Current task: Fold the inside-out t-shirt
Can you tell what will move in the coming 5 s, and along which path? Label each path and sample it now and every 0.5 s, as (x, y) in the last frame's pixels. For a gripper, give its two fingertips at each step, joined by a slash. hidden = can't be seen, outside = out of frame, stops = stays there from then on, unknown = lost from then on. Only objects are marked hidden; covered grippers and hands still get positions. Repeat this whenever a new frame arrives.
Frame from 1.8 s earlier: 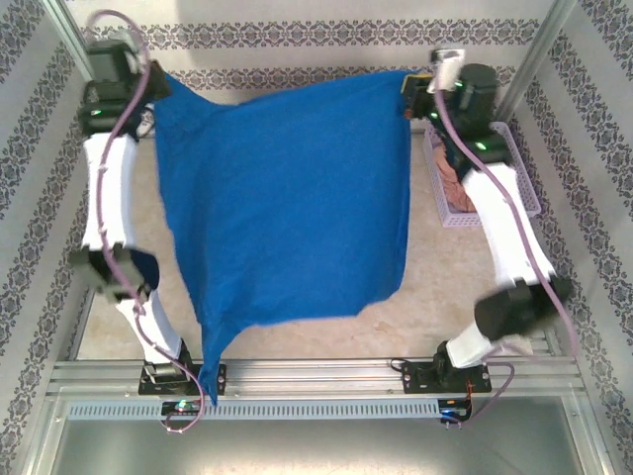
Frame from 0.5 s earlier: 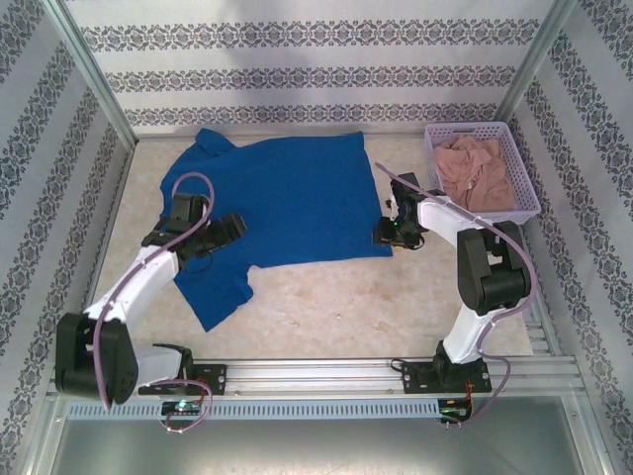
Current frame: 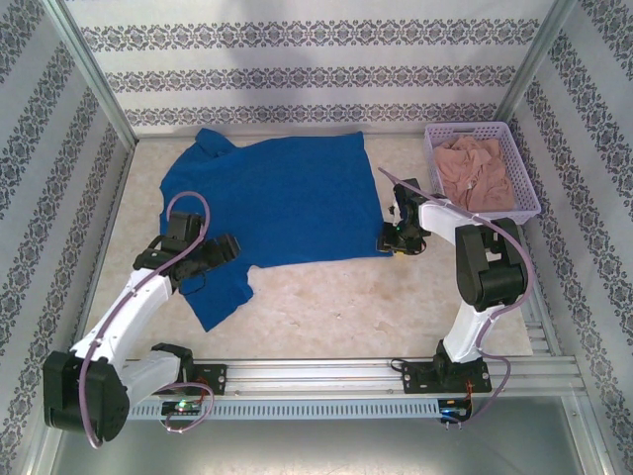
blue t-shirt: (273, 210) (273, 210) (280, 214) (285, 218) (286, 218) (286, 219) (286, 219) (289, 219) (294, 221) (295, 219) (295, 213)
robot's left gripper: (207, 260)/(233, 248) (190, 245)/(219, 234) (200, 257)/(229, 248) (237, 284)/(265, 284) (233, 315)/(257, 317) (206, 333)/(225, 327) (216, 333)/(221, 332) (220, 317)/(220, 317) (209, 297)/(209, 297) (210, 289)/(210, 289) (201, 263)/(201, 263)
robot's right gripper: (382, 249)/(395, 251) (390, 251)/(390, 251) (409, 266)/(409, 266) (418, 264)/(418, 264) (417, 262)/(417, 263) (414, 259)/(414, 259) (412, 257)/(413, 257) (416, 262)/(417, 263) stops

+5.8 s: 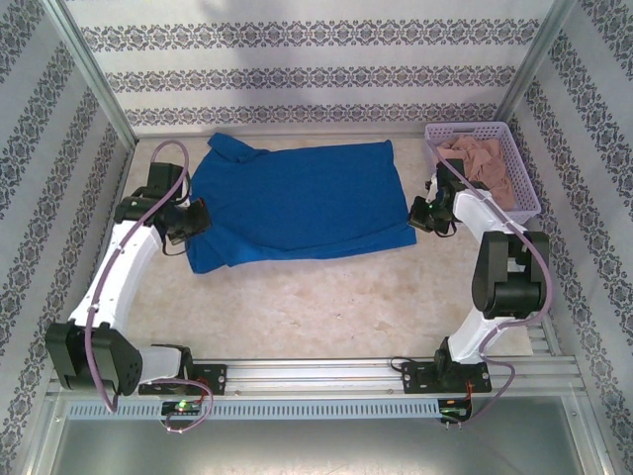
robot's left gripper: (203, 224)/(204, 224) (206, 204)/(207, 203) (200, 194)/(200, 194) (202, 188)/(202, 188) (205, 182)/(205, 182) (206, 182)/(207, 182) (208, 182)/(208, 182) (208, 177)/(208, 177) (210, 183)/(210, 183) (207, 185)/(219, 177) (202, 208)/(218, 196)
robot's right gripper: (413, 224)/(414, 224) (410, 215)/(411, 215) (408, 207)/(409, 207) (406, 204)/(407, 205) (405, 204)/(405, 204) (405, 202)/(406, 202) (405, 203)/(406, 203) (406, 202)/(407, 203) (402, 199)/(403, 199) (398, 190)/(408, 193) (339, 212)/(349, 213)

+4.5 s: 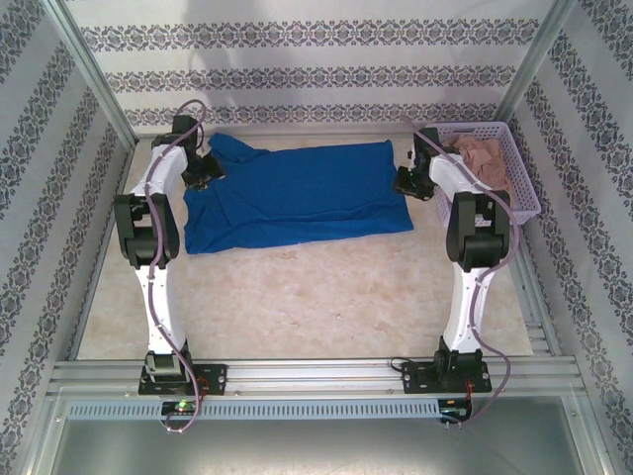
robot's left gripper: (207, 185)/(219, 177) (203, 208)/(218, 196) (208, 217)/(224, 205) (214, 227)/(230, 216) (239, 231)/(256, 222) (241, 228)/(258, 220) (263, 224)/(279, 218) (276, 212)/(291, 207) (278, 198)/(294, 194) (223, 224)/(242, 217) (233, 216)/(241, 213)
robot's right gripper: (398, 191)/(408, 194) (338, 213)/(348, 214) (333, 203)/(342, 204) (346, 191)/(355, 192) (382, 206)/(395, 210) (377, 188)/(388, 192) (375, 200)/(386, 204) (366, 208)/(378, 212) (370, 216)/(382, 220) (352, 207)/(365, 206) (354, 210)/(367, 210)

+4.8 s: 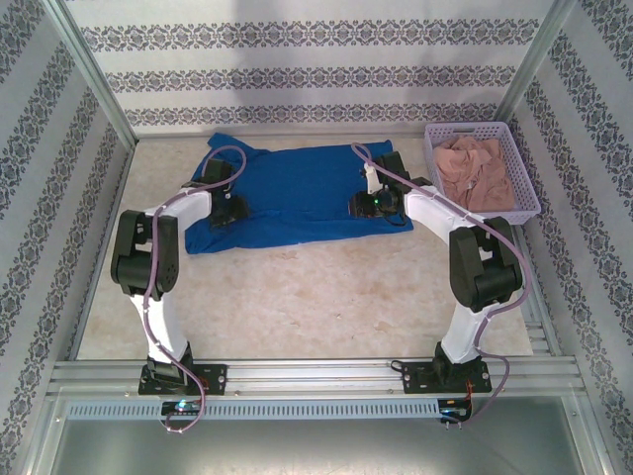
robot's left gripper: (228, 220)/(243, 214) (237, 210)/(241, 209) (229, 211)/(244, 206) (235, 211)/(240, 209) (237, 206)/(238, 206) (243, 179)/(243, 179) (257, 183)/(263, 183) (236, 185)/(251, 184) (227, 184)/(240, 182) (219, 187)/(236, 185) (203, 231)/(221, 225)
robot's right gripper: (354, 209)/(367, 208) (354, 212)/(367, 211) (354, 213)/(367, 212) (354, 213)/(367, 213) (354, 213)/(367, 213) (354, 213)/(367, 213) (354, 213)/(367, 213) (354, 216)/(367, 216) (356, 215)/(369, 216) (381, 216)/(395, 217) (392, 226)/(405, 226)

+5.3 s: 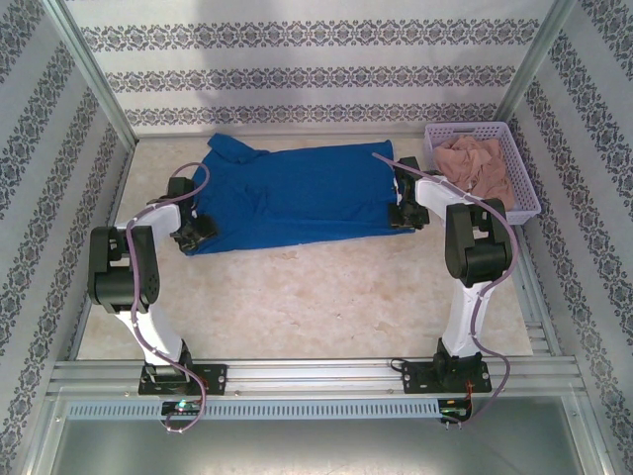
blue t-shirt: (295, 197) (296, 202) (294, 215) (295, 221) (297, 247) (298, 253) stops
robot's left gripper: (195, 243)/(212, 235) (194, 250)/(211, 241) (196, 252)/(213, 242) (215, 248)/(230, 238) (215, 276)/(230, 266) (200, 221)/(217, 211) (205, 191)/(220, 183) (210, 185)/(220, 179) (214, 185)/(216, 184) stops
robot's right gripper: (398, 227)/(410, 227) (404, 235)/(413, 233) (391, 236)/(403, 236) (383, 234)/(389, 236) (388, 269)/(393, 271) (368, 229)/(381, 231) (362, 220)/(375, 222) (360, 223)/(373, 224) (364, 216)/(377, 218) (399, 194)/(413, 197) (398, 190)/(410, 192)

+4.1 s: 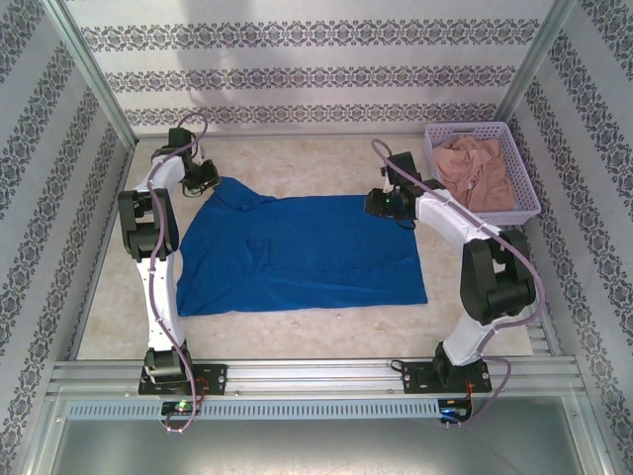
blue t-shirt: (298, 253) (298, 253) (298, 253) (298, 253) (298, 253) (298, 253) (298, 253) (299, 258) (300, 262) stops
robot's left gripper: (214, 184)/(216, 183) (214, 181)/(215, 180) (214, 180)/(215, 180) (213, 177)/(213, 177) (210, 169)/(210, 169) (207, 176)/(207, 176) (207, 178)/(207, 178) (208, 196)/(208, 195) (210, 214)/(210, 214) (208, 224)/(208, 224) (204, 230)/(204, 229)
robot's right gripper: (371, 207)/(385, 209) (399, 192)/(412, 195) (397, 191)/(409, 194) (398, 194)/(400, 194) (398, 190)/(399, 190) (400, 185)/(402, 185) (399, 182)/(400, 182) (403, 188)/(404, 188) (407, 195)/(408, 195) (409, 208)/(409, 208) (408, 222)/(409, 222)

